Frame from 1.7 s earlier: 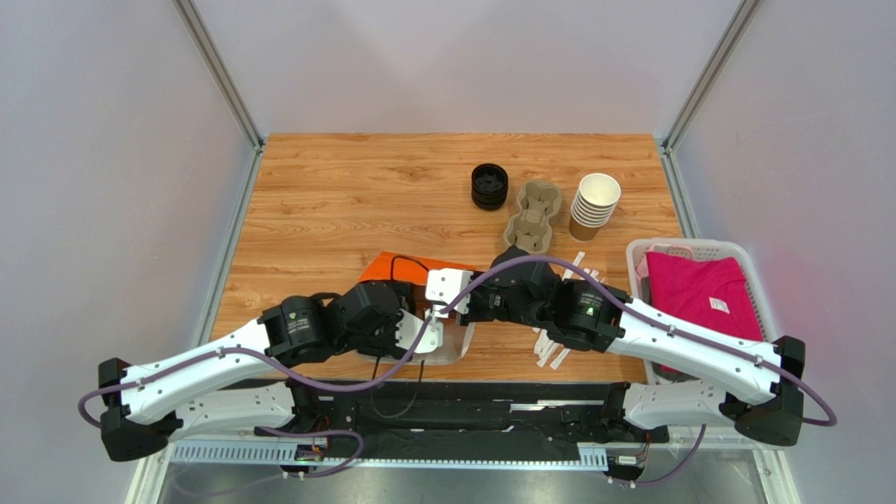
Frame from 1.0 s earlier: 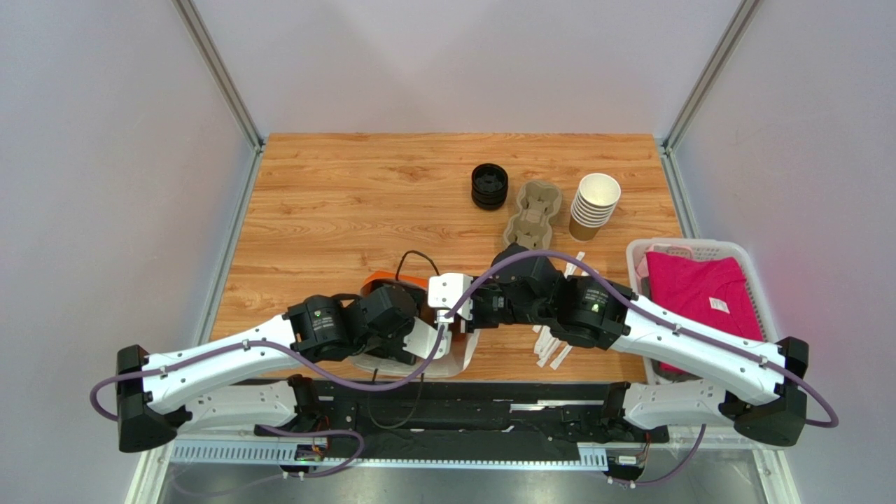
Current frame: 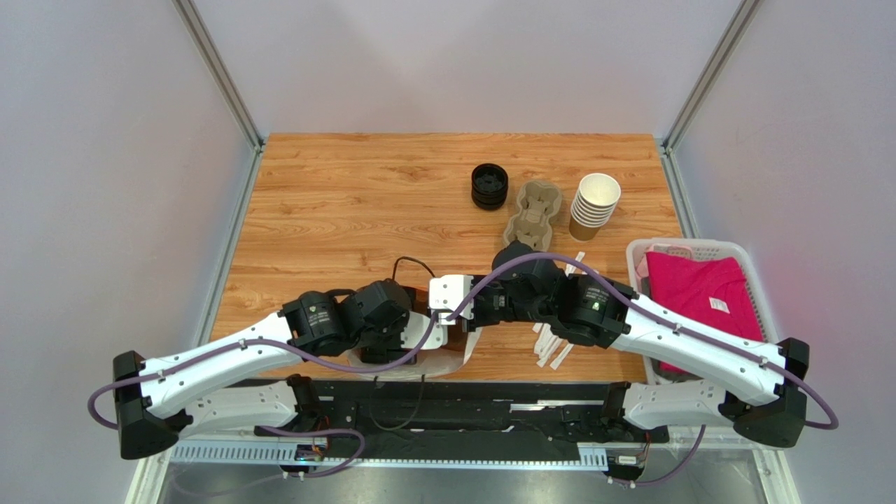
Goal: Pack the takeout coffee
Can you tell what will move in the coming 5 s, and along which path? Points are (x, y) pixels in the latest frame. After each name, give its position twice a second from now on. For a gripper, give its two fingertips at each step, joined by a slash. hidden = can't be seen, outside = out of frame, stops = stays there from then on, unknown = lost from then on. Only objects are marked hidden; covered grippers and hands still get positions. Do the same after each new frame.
orange paper bag: (413, 330) (418, 324) (424, 310) (427, 299) (429, 292) stops
robot's left gripper: (388, 301)/(389, 342) (394, 303)/(395, 343) (400, 297)/(402, 335) (404, 296)/(406, 332) (405, 288)/(407, 323) (405, 282)/(408, 317) (402, 282)/(406, 319) (400, 278)/(404, 316) (402, 272)/(405, 311) (405, 268)/(408, 308) (405, 263)/(410, 304)
robot's right gripper: (448, 300)/(448, 300) (452, 293)/(452, 293) (453, 272)/(453, 272) (451, 263)/(451, 262) (452, 254)/(452, 254) (454, 249)/(454, 249) (456, 240)/(456, 240) stops

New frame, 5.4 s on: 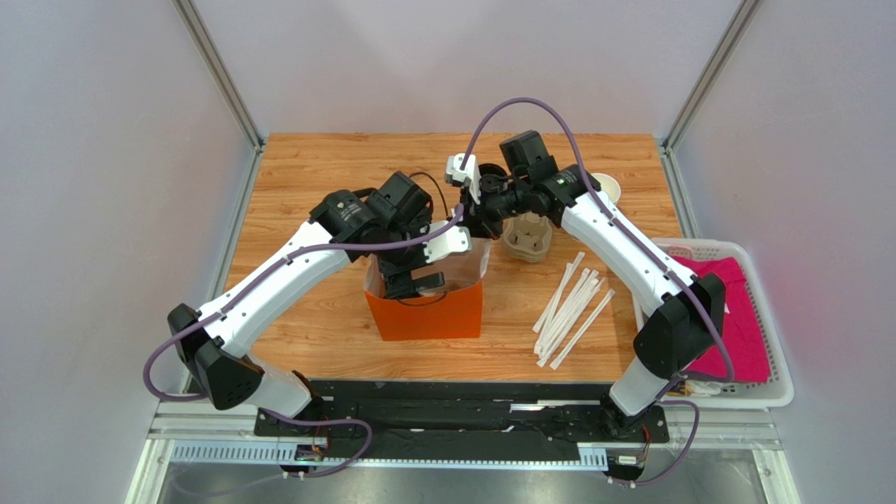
orange paper bag: (427, 287) (426, 280) (419, 255) (414, 238) stops
robot's left gripper: (404, 250)/(411, 292) (390, 206)/(407, 250) (329, 165)/(366, 195) (312, 174)/(352, 195) (308, 174)/(348, 189) (302, 192)/(342, 196) (305, 201)/(344, 204) (304, 204)/(344, 206) stops
robot's right gripper: (455, 234)/(455, 234) (456, 231)/(456, 231) (451, 206)/(451, 205) (445, 197)/(447, 189) (442, 179)/(454, 151) (546, 205)/(565, 200) (578, 305)/(590, 306) (586, 330)/(597, 335) (585, 319)/(594, 324) (584, 311)/(593, 316) (588, 318)/(595, 322)

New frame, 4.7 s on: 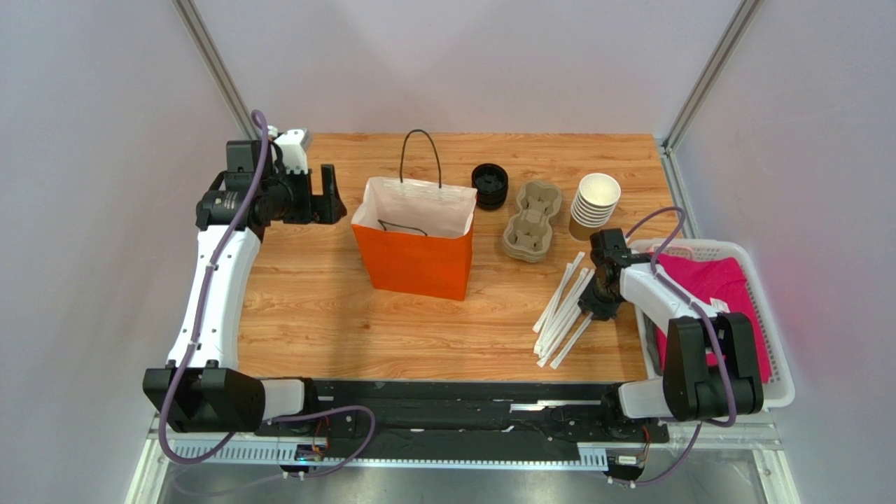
white wrapped straw: (582, 329) (582, 329) (583, 329) (581, 323) (564, 240) (507, 136) (425, 122) (409, 151) hidden hidden hidden
robot's left gripper: (306, 209)/(344, 210) (306, 209)/(345, 210) (306, 209)/(344, 210) (308, 210)/(346, 211) (306, 205)/(344, 207) (303, 191)/(342, 195) (306, 198)/(344, 202) (305, 206)/(344, 212) (299, 211)/(336, 213) (305, 188)/(339, 196) (312, 259)/(347, 275)
robot's right gripper: (586, 313)/(593, 318) (587, 317)/(594, 322) (591, 316)/(591, 316) (589, 316)/(589, 317) (586, 248)/(586, 248) (508, 97)/(509, 97) (415, 117)/(415, 117) (409, 176)/(409, 175) (411, 203)/(416, 172) (472, 152)/(501, 123) (530, 230)/(566, 217)

